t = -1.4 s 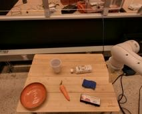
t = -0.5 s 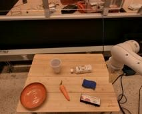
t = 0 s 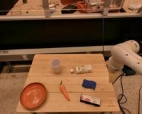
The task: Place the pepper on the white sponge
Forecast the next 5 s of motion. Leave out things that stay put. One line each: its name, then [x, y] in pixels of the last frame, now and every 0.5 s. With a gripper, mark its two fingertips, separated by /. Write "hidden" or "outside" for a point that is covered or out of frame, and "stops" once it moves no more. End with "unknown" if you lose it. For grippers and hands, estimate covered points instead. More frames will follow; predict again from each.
robot's right gripper: [108, 81]/[103, 65] [103, 82]/[99, 66] [99, 83]/[93, 67] [93, 85]/[86, 69] [89, 86]/[81, 71] [86, 87]/[76, 73] [85, 88]/[74, 75] [83, 89]/[71, 77] [80, 89]/[68, 78] [78, 90]/[64, 81] [75, 90]/[61, 82]

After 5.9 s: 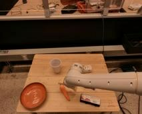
orange carrot-shaped pepper: [64, 91] [64, 91] [64, 91] [64, 91] [64, 91] [64, 91] [64, 91] [64, 91] [62, 93] [63, 91] [65, 87]
robot's right gripper: [73, 91]/[58, 85] [72, 91]/[57, 86] [72, 91]/[57, 87] [71, 91]/[56, 88] [70, 91]/[55, 89] [69, 92]/[54, 90] [68, 92]/[53, 91] [66, 92]/[55, 91] [62, 92]/[59, 92] [61, 89]/[60, 89] [63, 86]/[62, 86]

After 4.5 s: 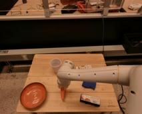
orange carrot-shaped pepper: [63, 91] [65, 87] [68, 85] [72, 83] [76, 84] [79, 85] [80, 87] [80, 88] [81, 89] [82, 89] [83, 90]
robot's right gripper: [61, 89]/[60, 89] [63, 86]/[62, 86] [67, 84]/[66, 84] [70, 82]/[69, 82] [75, 81]/[74, 81] [78, 83]/[77, 82] [78, 84]/[77, 84] [79, 86]/[78, 86] [80, 87]/[79, 87] [81, 88]/[80, 87] [81, 88]/[80, 87]

